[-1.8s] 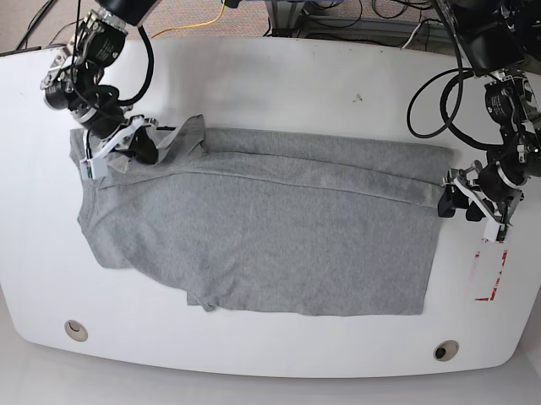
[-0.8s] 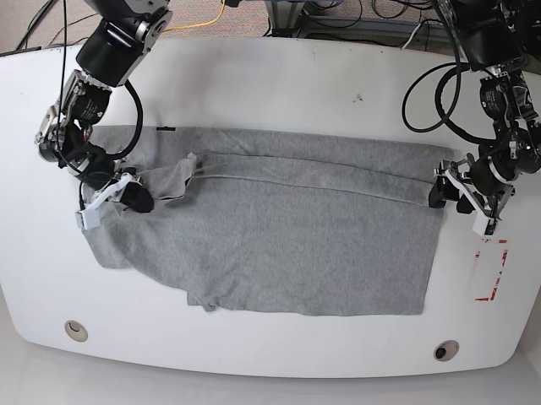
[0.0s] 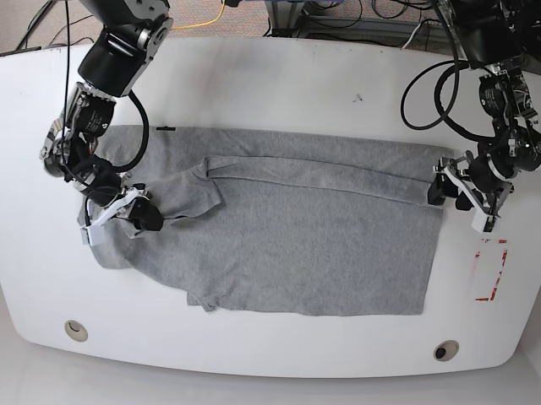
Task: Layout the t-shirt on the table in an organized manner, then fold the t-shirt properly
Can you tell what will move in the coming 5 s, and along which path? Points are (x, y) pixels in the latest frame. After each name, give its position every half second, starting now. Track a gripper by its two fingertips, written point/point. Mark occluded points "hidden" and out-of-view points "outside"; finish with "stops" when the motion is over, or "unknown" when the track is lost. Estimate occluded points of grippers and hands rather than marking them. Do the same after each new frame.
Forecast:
grey t-shirt: (265, 217) (265, 217) (265, 217) (265, 217) (265, 217) (265, 217) (265, 217) (265, 217) (266, 215) (269, 194) (268, 161)
robot's left gripper: (456, 213)/(433, 208) (456, 212)/(432, 207) (457, 222)/(435, 217) (438, 216)/(421, 210) (461, 209)/(438, 203) (470, 209)/(447, 204) (470, 188)/(448, 185) (458, 181)/(437, 178) (439, 177)/(438, 177) (442, 150)/(441, 149) (439, 116)/(438, 115)
robot's right gripper: (157, 230)/(153, 230) (152, 217)/(119, 218) (125, 171)/(90, 175) (102, 164)/(62, 167) (95, 148)/(60, 143) (81, 149)/(76, 148) (84, 149)/(80, 148) (88, 149)/(84, 148) (90, 146)/(86, 145) (89, 129)/(86, 129) (89, 84)/(86, 84)

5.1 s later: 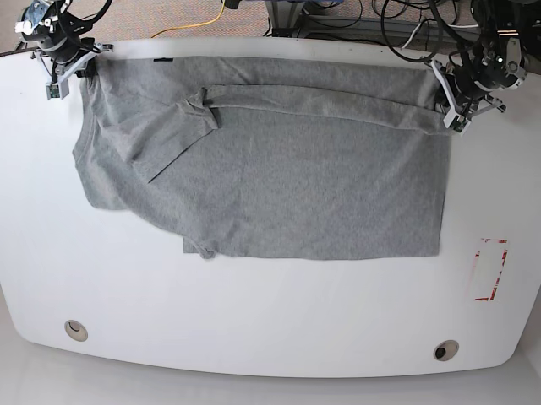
grey t-shirt: (267, 154) (276, 138) stops
robot's left gripper: (440, 109)/(439, 108) (447, 96)/(445, 95) (464, 107)/(448, 96) (483, 158)/(462, 145) (486, 232)/(463, 219) (469, 239)/(446, 226) (469, 232)/(446, 220) (469, 233)/(446, 220) (467, 230)/(444, 218) (465, 222)/(443, 210) (464, 222)/(442, 210)
robot's right gripper: (89, 77)/(86, 77) (90, 66)/(87, 66) (93, 72)/(65, 73) (74, 114)/(35, 115) (79, 192)/(42, 191) (113, 219)/(79, 217) (122, 205)/(90, 202) (128, 194)/(103, 194) (124, 200)/(121, 201) (112, 198)/(108, 199) (131, 168)/(124, 170)

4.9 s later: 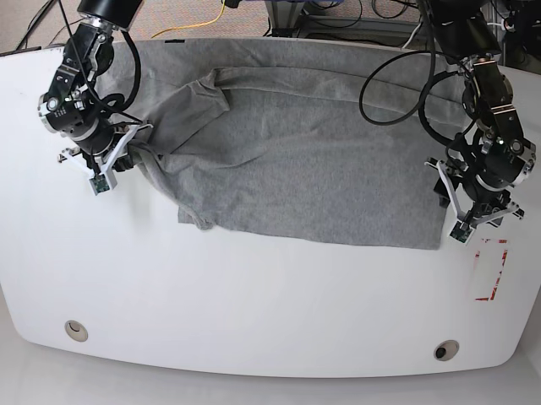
grey t-shirt: (276, 136) (276, 136) (276, 136) (276, 136) (276, 136) (276, 136) (276, 136) (276, 136) (276, 136) (272, 142) (268, 148)
robot's left gripper: (464, 222)/(442, 210) (463, 219)/(441, 206) (463, 215)/(441, 203) (462, 215)/(440, 203) (463, 215)/(441, 203) (463, 215)/(441, 203) (464, 215)/(442, 203) (464, 215)/(442, 203) (463, 215)/(442, 202) (458, 211)/(437, 199) (458, 212)/(437, 199)
robot's right gripper: (127, 172)/(123, 173) (147, 191)/(109, 201) (165, 225)/(139, 227) (200, 223)/(177, 225) (201, 227)/(178, 228) (199, 241)/(176, 242) (205, 239)/(183, 238) (209, 234)/(191, 234) (203, 230)/(202, 230) (188, 252)/(187, 252) (177, 268)/(175, 268)

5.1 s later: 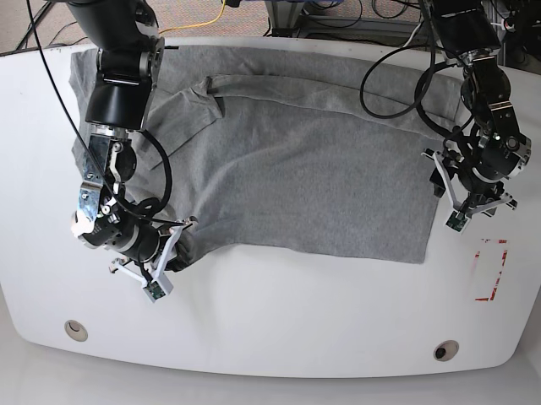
grey t-shirt: (267, 149) (267, 149) (266, 154) (265, 157) (265, 158) (265, 158) (265, 158) (267, 159) (271, 159) (273, 154) (275, 148)
robot's left gripper: (458, 212)/(437, 199) (458, 211)/(437, 199) (456, 208)/(435, 196) (456, 207)/(435, 196) (454, 209)/(433, 198) (456, 208)/(435, 199) (437, 229)/(415, 224) (432, 212)/(412, 208) (447, 202)/(427, 199) (455, 191)/(435, 187) (461, 197)/(441, 191)
robot's right gripper: (182, 267)/(181, 268) (180, 273)/(179, 274) (198, 299)/(196, 300) (209, 272)/(170, 300) (161, 242)/(128, 253) (140, 220)/(107, 227) (124, 213)/(117, 215) (132, 196)/(128, 197) (116, 188)/(113, 188) (115, 177)/(112, 177) (112, 178)/(108, 178)

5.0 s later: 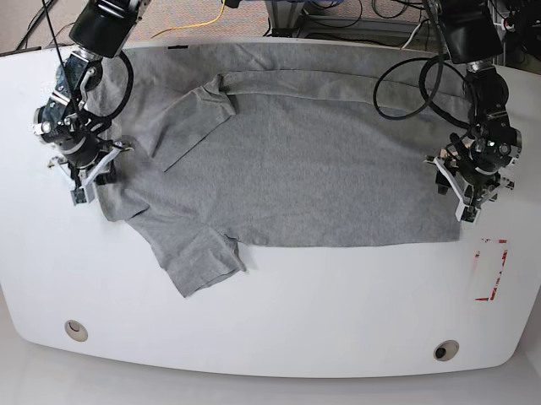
robot's left gripper: (461, 197)/(441, 191) (470, 238)/(448, 232) (466, 243)/(444, 237) (466, 242)/(444, 236) (466, 242)/(444, 236) (466, 242)/(444, 236) (476, 236)/(455, 234) (472, 237)/(453, 239) (465, 236)/(447, 240) (470, 236)/(452, 240) (456, 240)/(437, 243)
robot's right gripper: (112, 178)/(108, 178) (119, 223)/(89, 224) (119, 236)/(95, 232) (129, 226)/(105, 222) (132, 223)/(115, 221) (126, 220)/(124, 220) (133, 226)/(131, 226) stops

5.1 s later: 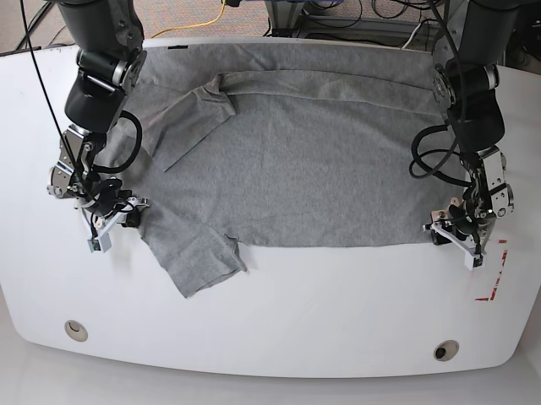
grey t-shirt: (275, 148) (275, 148) (274, 150) (272, 154) (270, 146) (270, 132) (270, 123) (270, 114) stops
robot's left gripper: (455, 240)/(437, 244) (442, 242)/(441, 242) (440, 250)/(439, 250) (443, 259)/(442, 259) (445, 244)/(444, 244) (451, 227)/(450, 227) (462, 210)/(461, 209) (459, 182)/(458, 182) (475, 170)/(458, 160) (484, 194)/(465, 184) (484, 213)/(464, 203)
robot's right gripper: (136, 226)/(133, 226) (135, 226)/(134, 225) (129, 234)/(128, 234) (111, 242)/(110, 242) (110, 220)/(109, 220) (95, 201)/(94, 201) (97, 170)/(95, 171) (93, 149)/(92, 149) (114, 137)/(76, 141) (121, 180)/(83, 181) (165, 202)/(131, 204)

